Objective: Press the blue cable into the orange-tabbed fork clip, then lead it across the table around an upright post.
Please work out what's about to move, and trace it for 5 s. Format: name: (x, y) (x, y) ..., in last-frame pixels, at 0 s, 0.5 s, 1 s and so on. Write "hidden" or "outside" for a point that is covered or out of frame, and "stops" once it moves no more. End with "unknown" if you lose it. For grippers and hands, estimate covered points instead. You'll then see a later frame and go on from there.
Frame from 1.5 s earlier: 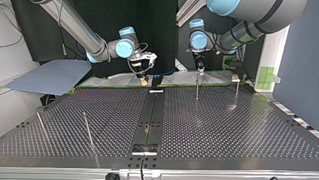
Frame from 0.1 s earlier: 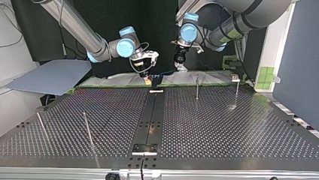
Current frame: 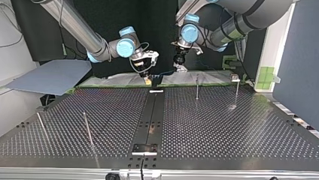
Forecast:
blue cable: (189, 65) (190, 65) (191, 65) (192, 65) (193, 65) (194, 64) (195, 64) (195, 62) (195, 61) (197, 66) (196, 68)
robot's left gripper: (177, 69) (170, 72) (165, 71) (169, 73) (173, 74) (176, 75) (178, 76) (185, 74) (196, 64) (210, 67) (209, 69)
robot's right gripper: (149, 80) (152, 80) (153, 80) (156, 79) (159, 77) (159, 77) (159, 77) (159, 77) (160, 75) (162, 74) (161, 72)

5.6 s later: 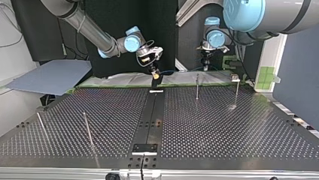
blue cable: (194, 69) (192, 71) (191, 72) (191, 72) (190, 72) (190, 72) (190, 72) (190, 72) (189, 78) stops
robot's left gripper: (206, 70) (206, 77) (206, 83) (207, 84) (208, 85) (208, 85) (208, 85) (205, 82) (212, 86) (215, 86) (213, 84)
robot's right gripper: (157, 75) (155, 76) (152, 75) (150, 74) (149, 74) (150, 73) (150, 73) (150, 73) (146, 77) (144, 82) (144, 81)

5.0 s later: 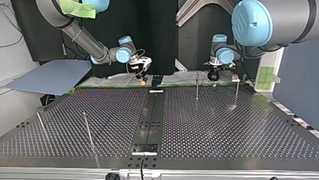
robot's left gripper: (213, 84) (208, 74) (206, 67) (201, 69) (203, 72) (202, 68) (202, 68) (201, 67) (198, 65) (192, 67) (190, 74)

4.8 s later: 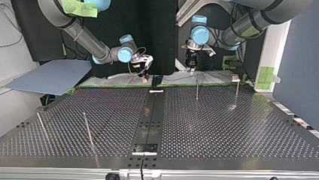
blue cable: (192, 76) (192, 76) (192, 76) (192, 76) (192, 77) (192, 77) (191, 77) (189, 78) (187, 81) (185, 87) (183, 92)
robot's left gripper: (190, 72) (189, 77) (187, 81) (187, 81) (186, 81) (186, 81) (184, 81) (178, 84) (176, 90) (174, 95) (168, 105)
robot's right gripper: (146, 79) (146, 79) (145, 79) (145, 79) (145, 79) (146, 79) (145, 80) (144, 86) (143, 94) (140, 103) (136, 110)

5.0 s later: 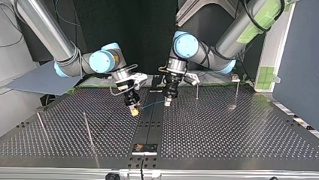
blue cable: (183, 92) (181, 95) (178, 98) (176, 106) (174, 112) (171, 117) (166, 121) (161, 121) (158, 119) (155, 118) (150, 119)
robot's left gripper: (168, 105) (166, 111) (166, 111) (164, 121) (161, 129) (157, 131) (151, 138) (147, 139) (141, 140) (134, 141) (129, 140)
robot's right gripper: (136, 110) (133, 115) (127, 120) (121, 123) (114, 125) (109, 127) (100, 132) (93, 134) (88, 135) (82, 136) (72, 137)

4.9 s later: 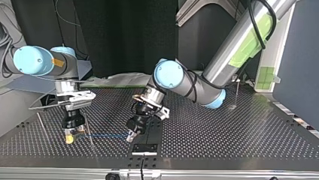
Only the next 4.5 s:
blue cable: (151, 119) (147, 118) (143, 115) (142, 115) (143, 115) (145, 113) (146, 110) (146, 113) (145, 116) (144, 118)
robot's left gripper: (130, 141) (124, 139) (115, 137) (116, 129) (118, 128) (123, 126) (134, 120) (143, 120) (143, 123) (141, 125)
robot's right gripper: (74, 137) (67, 136) (60, 135) (52, 132) (58, 126) (64, 120) (70, 116) (71, 113) (73, 111) (78, 106)

